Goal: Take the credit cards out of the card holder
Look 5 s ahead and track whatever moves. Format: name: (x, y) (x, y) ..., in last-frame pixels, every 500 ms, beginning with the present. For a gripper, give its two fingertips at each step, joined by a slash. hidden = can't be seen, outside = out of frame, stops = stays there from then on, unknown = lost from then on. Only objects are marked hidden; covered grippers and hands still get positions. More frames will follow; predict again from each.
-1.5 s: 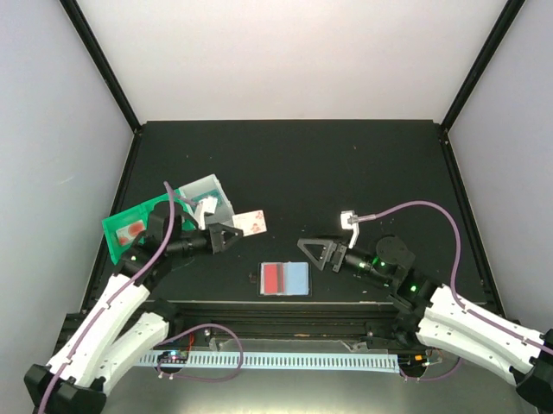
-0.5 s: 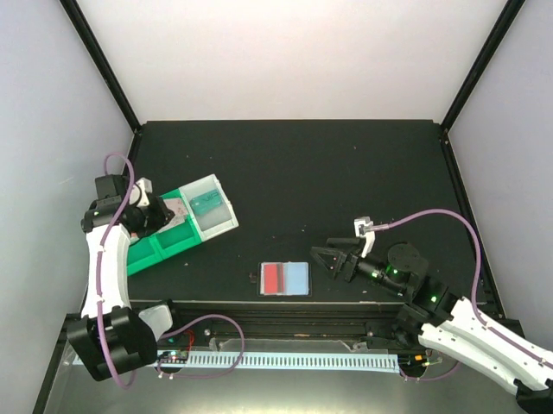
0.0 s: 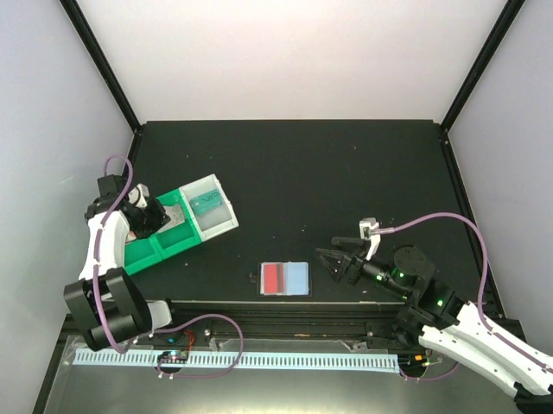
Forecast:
left gripper: (170, 217)/(169, 220) (170, 215)/(169, 218) (170, 213)/(169, 215) (169, 210)/(168, 213) (167, 208)/(166, 211) (161, 205)/(162, 210) (158, 204)/(159, 211) (155, 197)/(161, 207) (151, 184)/(164, 197) (178, 186)/(192, 198) (206, 203)/(219, 211)
right gripper: (316, 250)/(332, 241) (314, 247)/(332, 235) (311, 243)/(332, 230) (310, 241)/(332, 227) (311, 242)/(333, 227) (312, 242)/(334, 227) (313, 241)/(334, 227) (310, 242)/(332, 229) (305, 243)/(327, 232) (300, 242)/(317, 238) (299, 248)/(309, 246)

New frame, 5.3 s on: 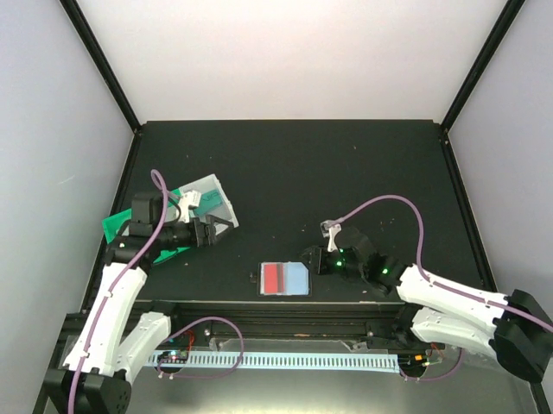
left gripper: (222, 219)/(233, 225) (247, 245)/(253, 250) (255, 249)/(261, 254) (260, 248)/(265, 254) (264, 249)/(268, 254) (267, 253)/(272, 259) (271, 257)/(275, 264) stops
right gripper: (300, 255)/(305, 251) (285, 272)/(288, 270) (277, 276)/(279, 273) stops

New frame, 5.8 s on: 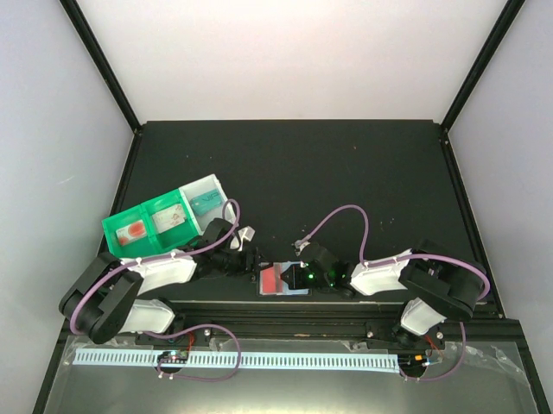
card with red circles and red back: (272, 279) (272, 279) (272, 279) (272, 279) (272, 279) (273, 278) (277, 277) (282, 277) (287, 277) (290, 277) (292, 277)
left gripper: (269, 259)/(274, 265) (270, 257)/(274, 263) (270, 258)/(275, 263) (271, 259)/(276, 264) (272, 260)/(276, 264) (274, 260)/(276, 263) (279, 263)/(279, 265) (284, 266)/(284, 269) (291, 267)/(291, 269) (287, 266)/(288, 269) (282, 265)/(284, 269)
right gripper: (280, 277)/(281, 274) (280, 277)/(281, 274) (280, 277)/(281, 274) (280, 277)/(281, 274) (280, 277)/(281, 274) (280, 277)/(281, 274) (280, 277)/(281, 275) (284, 278)/(285, 275) (291, 277)/(292, 274) stops

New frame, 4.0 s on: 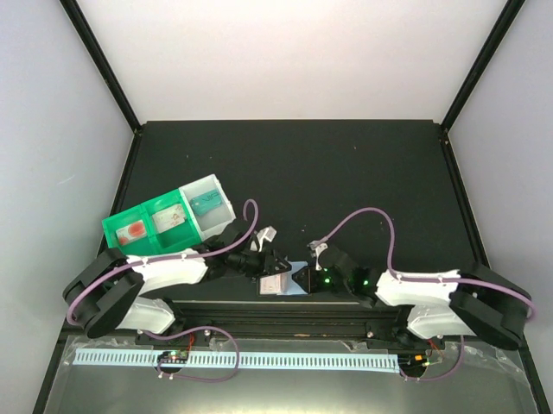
card with red circles and red back: (288, 277) (290, 277) (292, 277) (291, 277) (288, 276) (289, 276) (279, 272) (271, 266) (271, 279) (272, 287) (273, 295)
left gripper: (292, 267)/(292, 269) (287, 266)/(288, 269) (282, 265)/(283, 269) (282, 267)/(283, 270) (282, 270)/(283, 272) (282, 269)/(282, 272) (275, 265)/(275, 267) (267, 259)/(267, 262) (268, 272)/(268, 274) (269, 278)/(269, 281) (270, 286)/(269, 288)
right gripper: (291, 277)/(292, 274) (293, 277)/(294, 274) (294, 277)/(295, 274) (294, 277)/(294, 274) (292, 277)/(293, 274) (292, 277)/(293, 274) (294, 277)/(295, 274) (294, 266)/(295, 262) (288, 271)/(294, 262) (280, 279)/(285, 268) (276, 282)/(278, 277)

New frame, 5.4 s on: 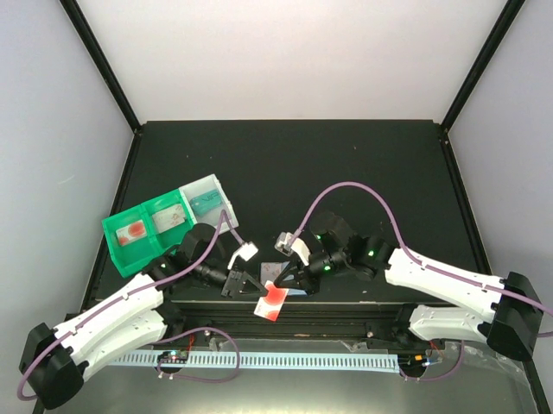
card with red circles and red back: (271, 301) (268, 298) (264, 295) (255, 254) (253, 225) (251, 220) (249, 220) (246, 217) (226, 202) (189, 205) (147, 214)
left gripper: (267, 290)/(265, 295) (262, 269)/(265, 278) (258, 248)/(264, 261) (238, 235)/(247, 245) (236, 236)/(244, 240) (237, 233)/(242, 236) (237, 229)/(241, 232) (237, 226)/(238, 229) (218, 209)/(219, 211) (185, 209)/(185, 212) (150, 217)/(149, 220)
right gripper: (274, 285)/(276, 282) (271, 284)/(272, 282) (268, 284)/(269, 281) (262, 245)/(263, 242) (264, 219)/(266, 216) (264, 214)/(266, 212) (263, 216)/(265, 213) (267, 221)/(270, 217) (287, 231)/(296, 226) (299, 235)/(315, 229) (302, 239)/(319, 232)

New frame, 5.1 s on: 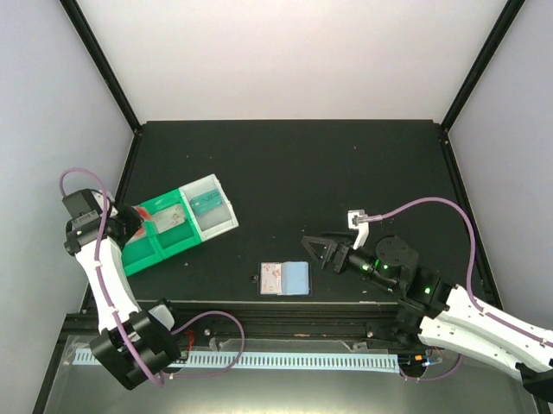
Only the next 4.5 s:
card with red circles and red back: (138, 216) (130, 230) (130, 231) (130, 234) (130, 234) (130, 233) (130, 232) (130, 232) hidden (130, 232)
left gripper: (143, 218)/(142, 222) (134, 216)/(134, 219) (136, 216)/(135, 220) (138, 222)/(137, 225) (139, 220)/(137, 225) (133, 213)/(135, 220) (134, 199)/(140, 211) (163, 183)/(178, 199) (220, 202)/(234, 212) (236, 224)/(249, 233)
right gripper: (302, 240)/(320, 233) (298, 242)/(317, 235) (295, 242)/(315, 237) (297, 242)/(316, 237) (306, 239)/(325, 234) (313, 238)/(331, 232) (318, 238)/(336, 233) (314, 241)/(334, 238) (309, 245)/(327, 244) (305, 250)/(321, 249)

